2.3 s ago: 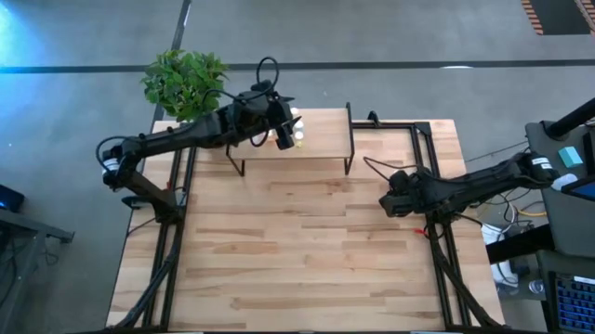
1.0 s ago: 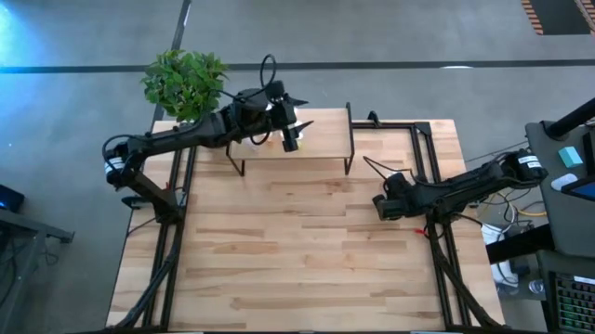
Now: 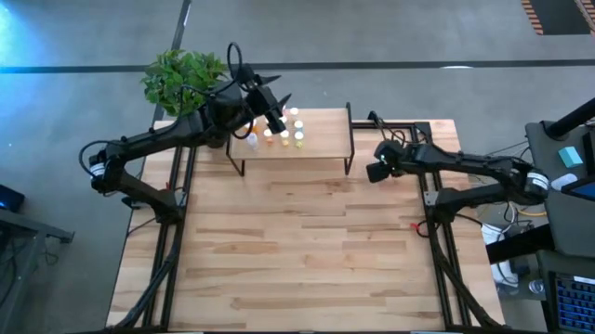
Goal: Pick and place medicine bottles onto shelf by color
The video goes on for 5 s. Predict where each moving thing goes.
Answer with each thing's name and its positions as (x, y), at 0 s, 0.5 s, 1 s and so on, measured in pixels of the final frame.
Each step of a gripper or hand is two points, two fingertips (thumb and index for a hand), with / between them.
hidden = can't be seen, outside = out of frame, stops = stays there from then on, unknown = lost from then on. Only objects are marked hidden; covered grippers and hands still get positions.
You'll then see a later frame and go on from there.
blue medicine bottle with white cap: hidden hidden hidden hidden (358, 156) (352, 149) (341, 137) (337, 131) stops
robot's left gripper: (281, 76)/(290, 92) (264, 77)/(274, 92) (260, 76)/(270, 92) (264, 78)/(275, 92) (318, 111)/(321, 126) (342, 134)/(342, 150) (337, 119)/(342, 134) (337, 120)/(340, 132) (336, 121)/(340, 132) (333, 119)/(336, 126) (333, 121)/(335, 127)
robot's right gripper: (381, 170)/(390, 168) (377, 175)/(385, 170) (378, 176)/(383, 173) (376, 166)/(380, 165) (365, 164)/(368, 160) (339, 153)/(341, 148) (334, 142)/(335, 136) (335, 138)/(337, 132) (336, 135)/(338, 129) stops

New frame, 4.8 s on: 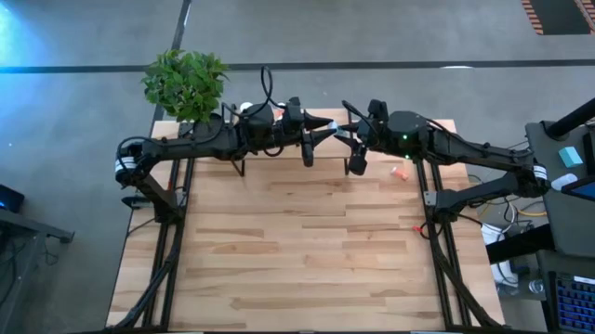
blue medicine bottle with white cap: (338, 128) (331, 120) (314, 101) (316, 104) (314, 111) (312, 111) (310, 110) hidden hidden (310, 111) (310, 111)
human hand: outside outside outside (304, 331)/(285, 323) (299, 330)/(286, 316) (297, 329)/(282, 312) (299, 329)/(282, 309) (304, 331)/(288, 314) (309, 332)/(290, 325) outside outside
robot's left gripper: (333, 120)/(335, 127) (332, 119)/(334, 126) (313, 96)/(317, 101) (316, 97)/(319, 101) (315, 105)/(318, 110) (313, 106)/(316, 111) (310, 101)/(316, 111) (316, 85)/(323, 98) (320, 88)/(327, 101) (309, 82)/(317, 95) (307, 89)/(314, 103)
robot's right gripper: (335, 134)/(337, 129) (335, 134)/(340, 123) (352, 130)/(362, 117) (354, 127)/(365, 114) (353, 132)/(364, 119) (355, 132)/(365, 121) (366, 123)/(379, 110) (397, 134)/(413, 124) (405, 156)/(416, 145) (402, 180)/(410, 169) (406, 187)/(413, 177)

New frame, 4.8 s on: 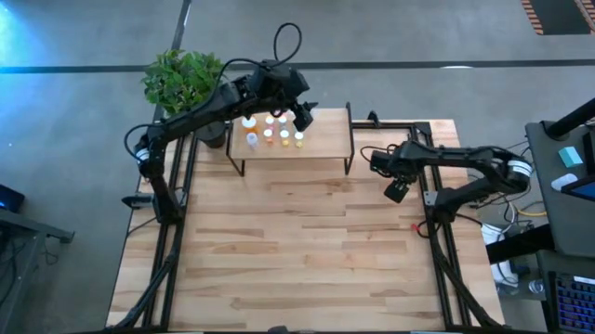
red medicine bottle with white cap: hidden hidden hidden hidden hidden hidden hidden (351, 135) (323, 138) (316, 143) (324, 135)
robot's left gripper: (309, 89)/(317, 102) (303, 90)/(310, 104) (302, 90)/(310, 104) (300, 93)/(307, 107) (299, 94)/(306, 108) (295, 99)/(302, 113) (315, 95)/(320, 110) (341, 112)/(344, 126) (325, 108)/(331, 123) (316, 107)/(324, 125) (322, 107)/(330, 124)
robot's right gripper: (404, 185)/(411, 175) (404, 180)/(412, 171) (400, 181)/(410, 175) (400, 182)/(408, 177) (394, 169)/(399, 166) (392, 166)/(396, 165) (381, 144)/(384, 142) (348, 141)/(351, 137) (321, 146)/(323, 140) (314, 151)/(315, 145) (321, 144)/(323, 138)

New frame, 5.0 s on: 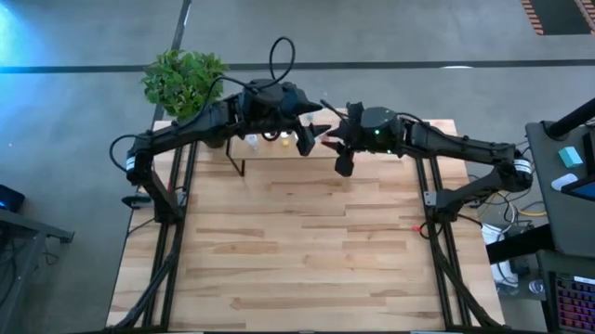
red medicine bottle with white cap: (324, 135) (328, 135) (328, 135) (326, 132) (326, 129) (321, 123) (316, 123) stops
robot's left gripper: (322, 107)/(330, 124) (329, 117)/(336, 134) (330, 123)/(335, 136) (331, 126)/(334, 133) (329, 122)/(332, 128) (326, 117)/(329, 122) (313, 113)/(315, 118) (312, 115)/(315, 121) (314, 114)/(317, 120) (312, 112)/(318, 121) (307, 83)/(314, 95)
robot's right gripper: (321, 144)/(323, 138) (328, 145)/(329, 139) (329, 144)/(330, 138) (329, 141)/(330, 135) (331, 140)/(335, 132) (349, 147)/(360, 131) (360, 138)/(373, 122) (357, 139)/(370, 123) (356, 139)/(369, 124) (356, 139)/(369, 123) (342, 138)/(349, 122)

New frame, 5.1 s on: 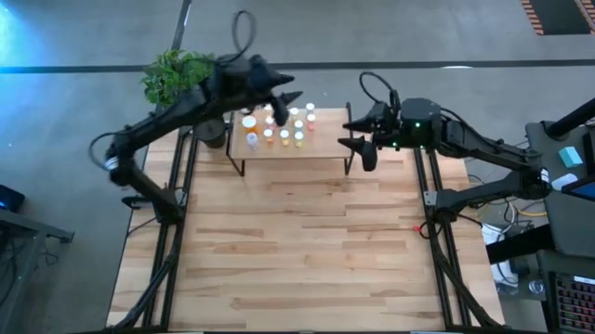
robot's left gripper: (299, 79)/(306, 91) (257, 117)/(258, 118) (234, 148)/(234, 148) (230, 161)/(230, 161) (235, 173)/(235, 173) (238, 178)/(238, 178) stops
robot's right gripper: (339, 140)/(343, 126) (369, 144)/(369, 144) (377, 158)/(377, 158) (378, 167)/(378, 167) (377, 178)/(377, 178) (372, 187)/(372, 187) (372, 183)/(372, 183) (372, 185)/(372, 185) (375, 188)/(375, 188) (384, 186)/(384, 186) (385, 220)/(385, 220)

